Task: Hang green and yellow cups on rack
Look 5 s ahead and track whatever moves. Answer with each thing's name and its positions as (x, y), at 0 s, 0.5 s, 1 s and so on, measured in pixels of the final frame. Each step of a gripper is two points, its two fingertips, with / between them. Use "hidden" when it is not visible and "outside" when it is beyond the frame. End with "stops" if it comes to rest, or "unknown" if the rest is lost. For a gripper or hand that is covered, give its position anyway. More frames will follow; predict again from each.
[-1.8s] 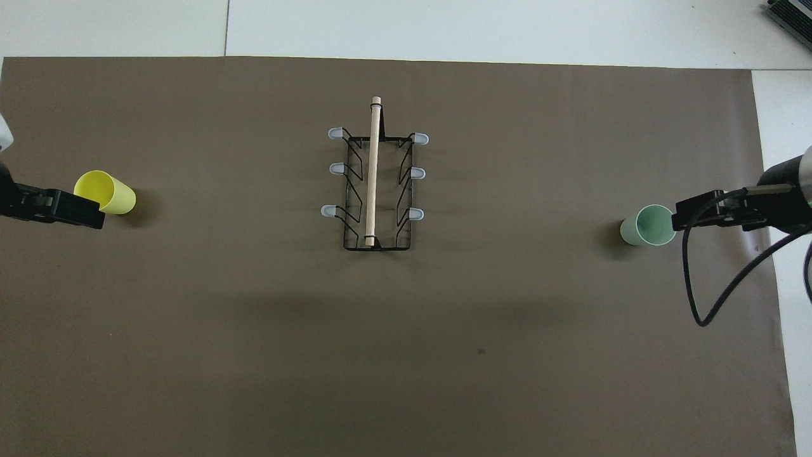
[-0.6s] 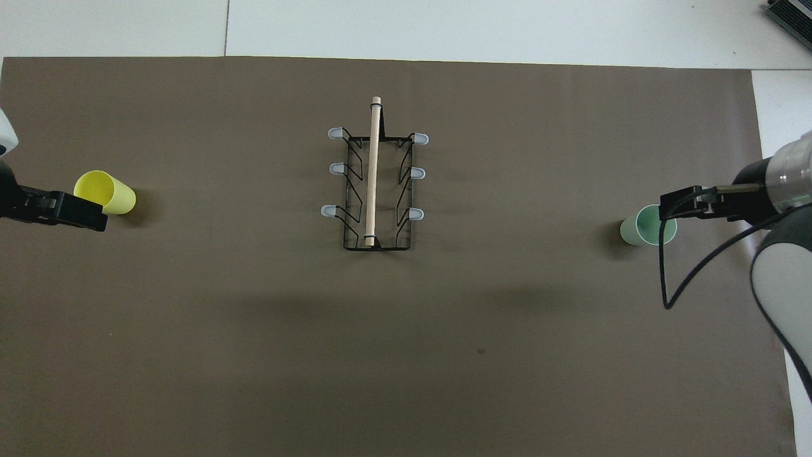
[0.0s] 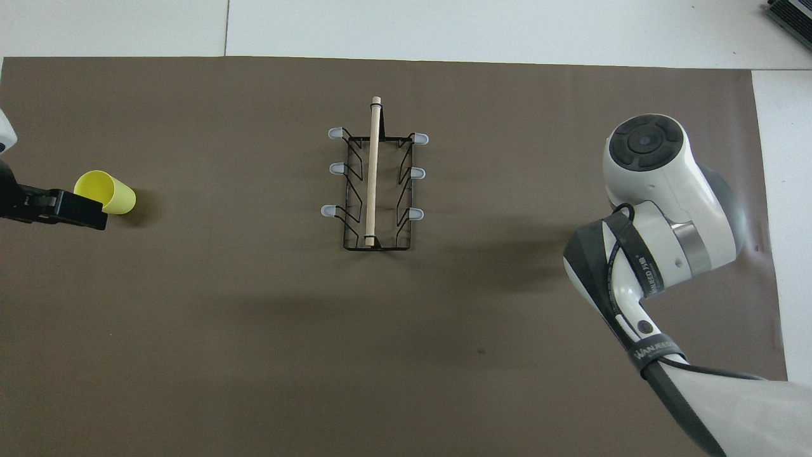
pale green cup: hidden hidden (650, 226) (650, 226) (650, 226) (650, 226) (652, 224) (657, 217) (653, 220) (635, 222) (593, 208)
robot's left gripper: (103, 219)/(34, 213) (99, 207)/(30, 202) (80, 162)/(13, 164) (23, 154)/outside (33, 161)/outside (43, 172)/(16, 218) (39, 167)/(31, 218) (50, 171)/(55, 217) (71, 187)/(83, 228) (84, 194)/(102, 232) (94, 186)/(117, 220)
robot's right gripper: (658, 207)/(623, 244) (643, 198)/(644, 245) (612, 205)/(626, 248) (627, 217)/(636, 261) (627, 213)/(639, 256) (639, 206)/(651, 248) (646, 209)/(654, 241) (646, 199)/(649, 231) (673, 204)/(671, 239) (630, 213)/(619, 246) (588, 197)/(576, 228)

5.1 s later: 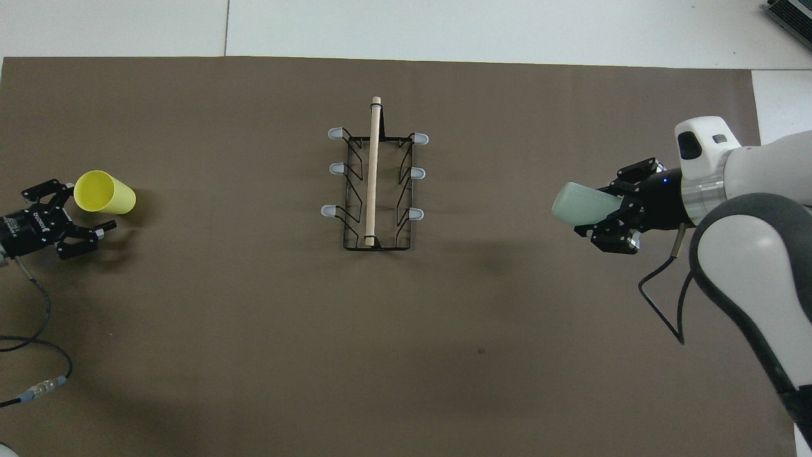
yellow cup: (104, 193) (108, 194) (108, 194) (112, 192) (116, 190) (108, 184) (93, 180) (73, 181) (59, 187) (61, 196) (88, 194)
pale green cup: (586, 206) (565, 172) (514, 173) (450, 188) (431, 195) (422, 201) (417, 206) (416, 210) (414, 215) (414, 216) (416, 222)
robot's left gripper: (97, 186)/(120, 219) (110, 184)/(133, 217) (112, 182)/(135, 216) (118, 179)/(142, 213) (131, 180)/(147, 202) (117, 169)/(135, 192) (95, 163)/(111, 189) (81, 163)/(92, 193) (68, 165)/(74, 198) (72, 171)/(70, 206) (98, 166)/(86, 201)
robot's right gripper: (581, 190)/(569, 222) (559, 161)/(546, 194) (497, 164)/(479, 194) (452, 176)/(431, 205) (431, 185)/(411, 212) (419, 192)/(400, 218) (419, 193)/(400, 220) (419, 198)/(400, 224) (419, 200)/(400, 226) (430, 192)/(403, 229) (496, 165)/(468, 206)

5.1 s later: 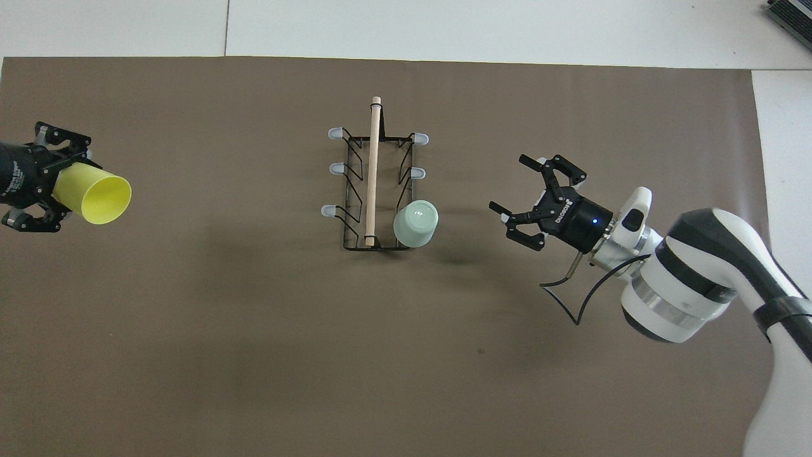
yellow cup: (93, 193) (140, 190) (188, 188) hidden (275, 207) (294, 202) (313, 209) (319, 213) (329, 211) hidden hidden
robot's left gripper: (101, 166)/(88, 202) (162, 163)/(151, 199) (217, 165)/(210, 203) (248, 182)/(239, 218) (274, 194)/(263, 227) (299, 180)/(289, 213) (312, 187)/(301, 219) (316, 192)/(304, 224) (331, 185)/(312, 234) (313, 183)/(287, 233) (273, 168)/(240, 216)
robot's right gripper: (512, 162)/(485, 204) (603, 151)/(579, 196) (671, 142)/(648, 189) (711, 139)/(675, 182) (714, 191)/(662, 210) (754, 235)/(690, 231) (795, 241)/(724, 235) (800, 238)/(728, 238) (781, 222)/(713, 226) (789, 223)/(719, 227) (788, 238)/(719, 243)

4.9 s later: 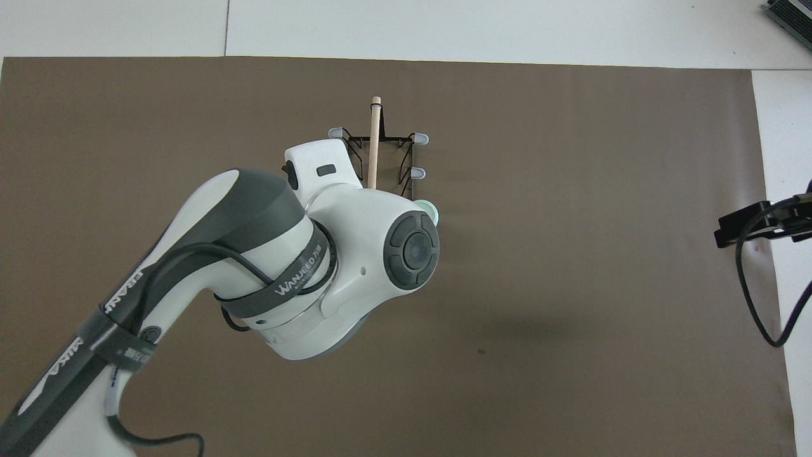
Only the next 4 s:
robot's left gripper: (281, 169)/(249, 218) (248, 162)/(207, 205) (200, 182)/(140, 205) (167, 182)/(104, 190) (110, 188)/(40, 189) (95, 216)/(22, 215) (96, 226)/(24, 223) stops

